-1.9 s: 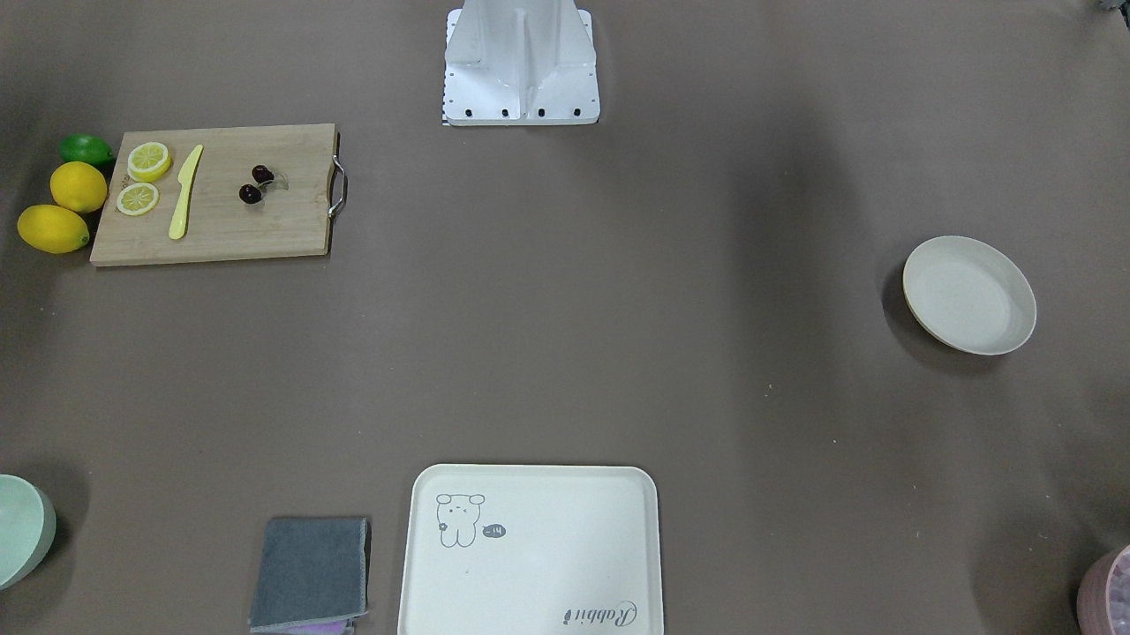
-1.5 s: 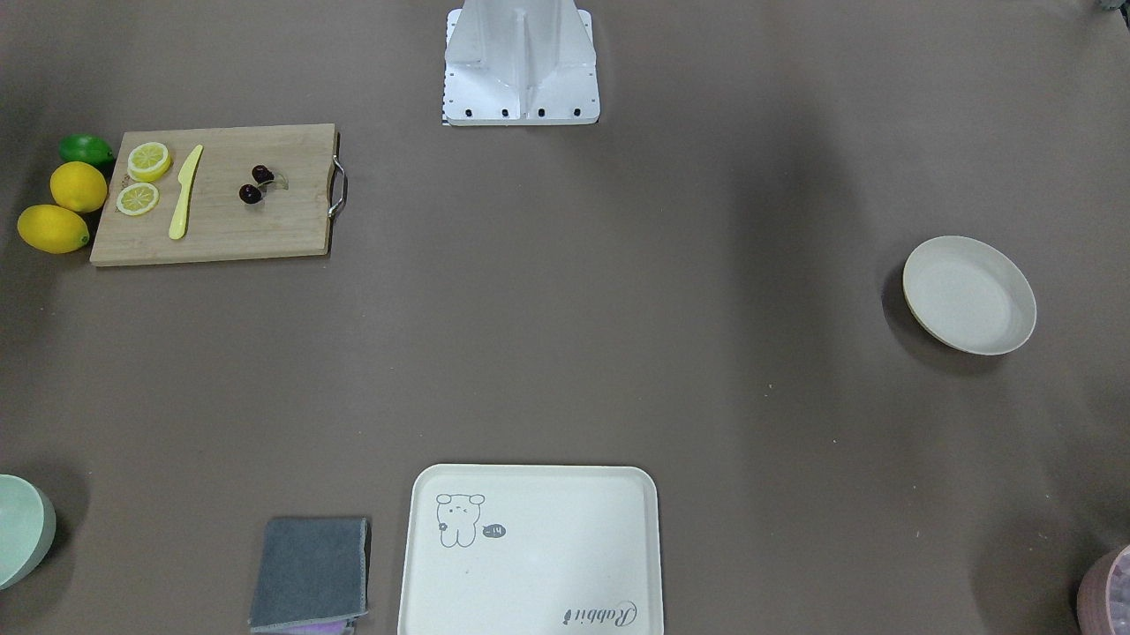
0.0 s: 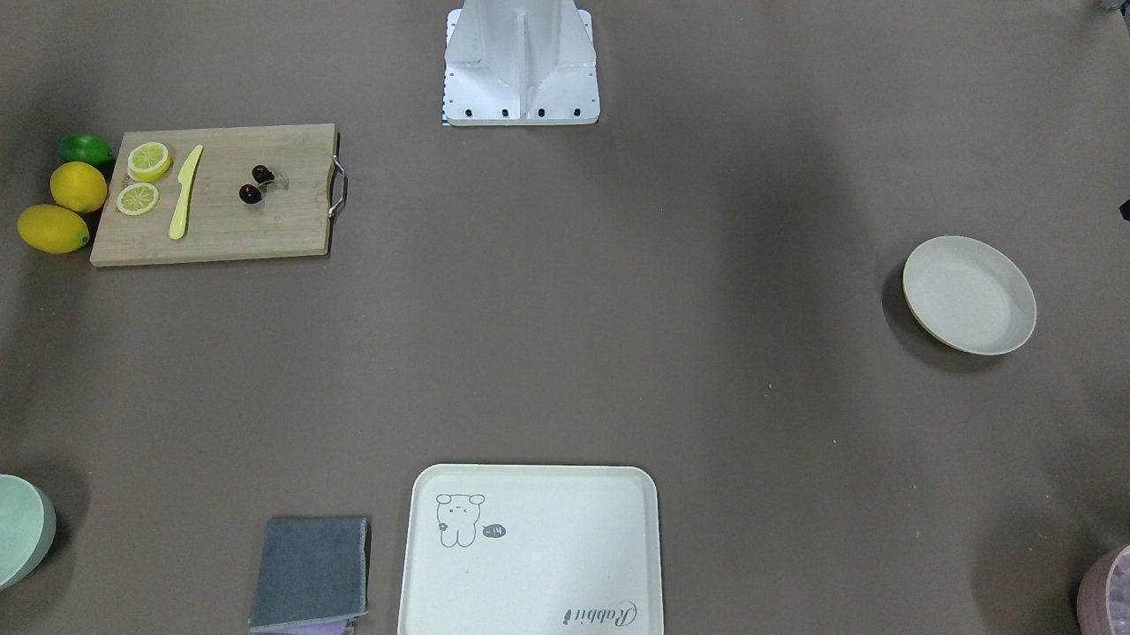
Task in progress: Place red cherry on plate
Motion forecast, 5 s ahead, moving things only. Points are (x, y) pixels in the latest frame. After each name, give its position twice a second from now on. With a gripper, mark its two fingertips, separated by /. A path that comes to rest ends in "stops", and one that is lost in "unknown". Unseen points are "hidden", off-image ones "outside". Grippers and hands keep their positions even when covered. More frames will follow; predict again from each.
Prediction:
round cream plate: (969, 295) (969, 295) (969, 295) (969, 295) (969, 289) (968, 279) (938, 271) (876, 266) (762, 272) (670, 280) (608, 286)
robot's left gripper: outside/(1124, 216) outside/(1104, 235) (1109, 298)/(1042, 273) (1076, 326)/(1017, 307) (1058, 312)/(1021, 300) (1035, 300)/(1021, 295) (1021, 300)/(1018, 299) (963, 284)/(961, 283) (812, 286)/(810, 285) (664, 289)/(662, 288) (603, 282)/(600, 282)

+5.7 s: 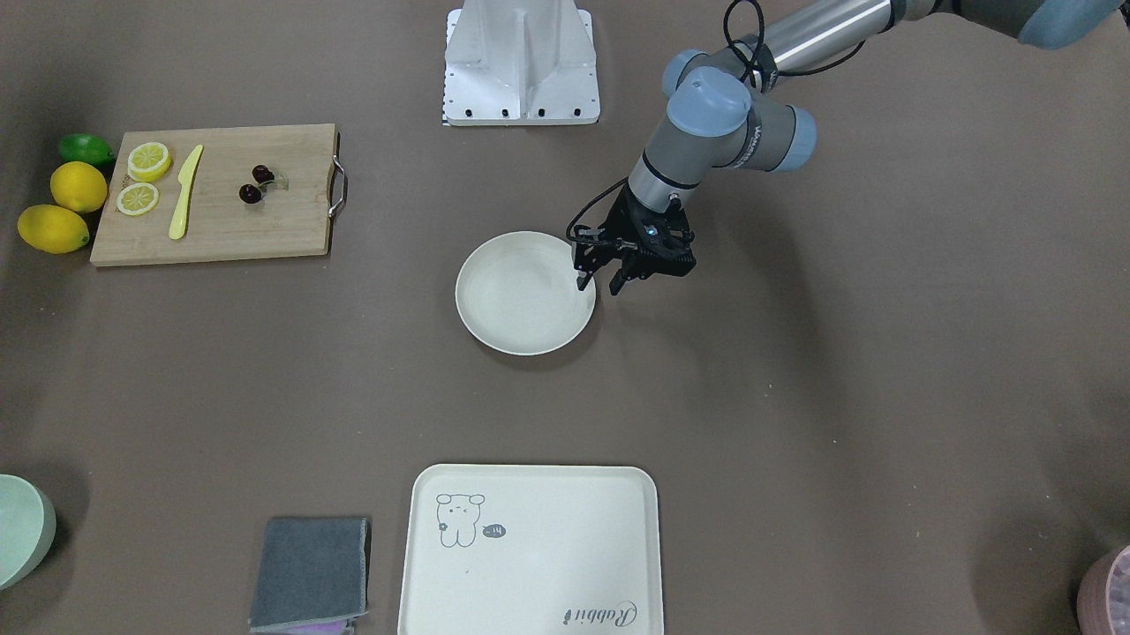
pair of dark red cherries: (258, 183) (258, 183) (258, 183) (258, 183) (258, 183) (258, 183) (258, 182) (258, 182) (325, 200) (417, 225) (508, 250)
robot's left gripper: (621, 291)/(587, 286) (827, 307)/(764, 296) (1118, 305)/(1037, 286) outside outside outside outside outside outside/(1128, 265) outside/(1125, 262) outside/(1124, 260)
robot's right gripper: outside (31, 248)/outside (154, 238)/(88, 244) (225, 226)/(165, 225) (265, 210)/(214, 204) (267, 206)/(223, 199) (265, 204)/(232, 200) (263, 201)/(247, 199) (308, 208)/(292, 206) (422, 224)/(405, 220) (522, 269)/(505, 264)

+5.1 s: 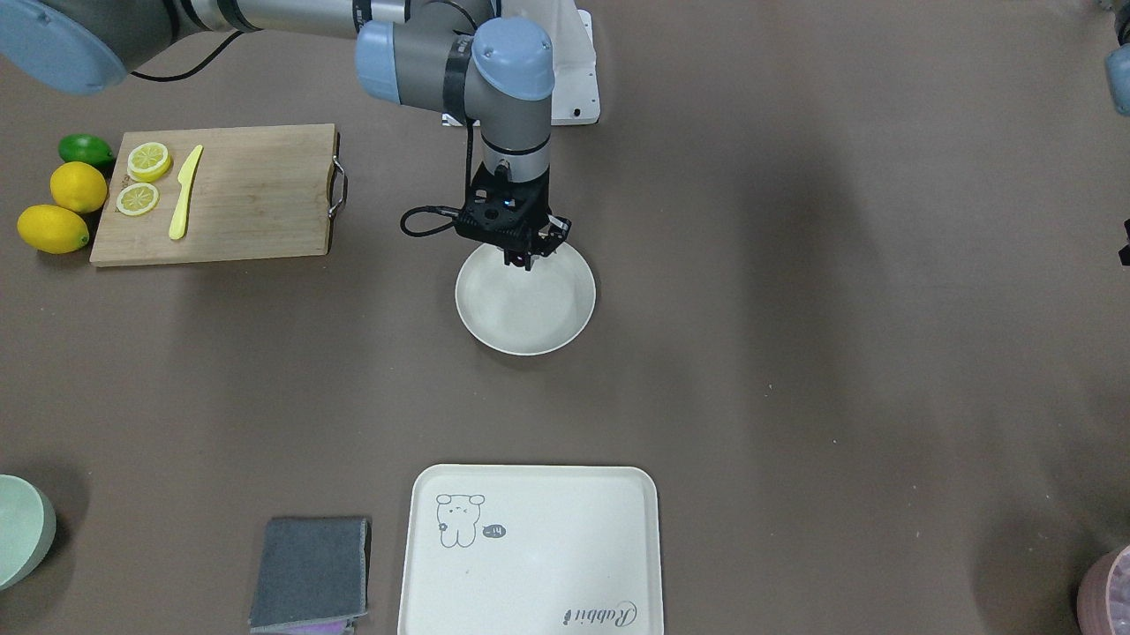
pair of dark red cherries: (523, 254) (533, 271) (544, 289) stops
robot's left gripper: outside/(1124, 260) outside/(1123, 258) outside/(1116, 252) outside/(1104, 229) outside/(1127, 202) outside stops
robot's right gripper: (530, 277)/(513, 273) (544, 306)/(513, 297) (487, 291)/(425, 283) (297, 284)/(220, 284) (59, 279)/outside outside outside outside outside outside outside

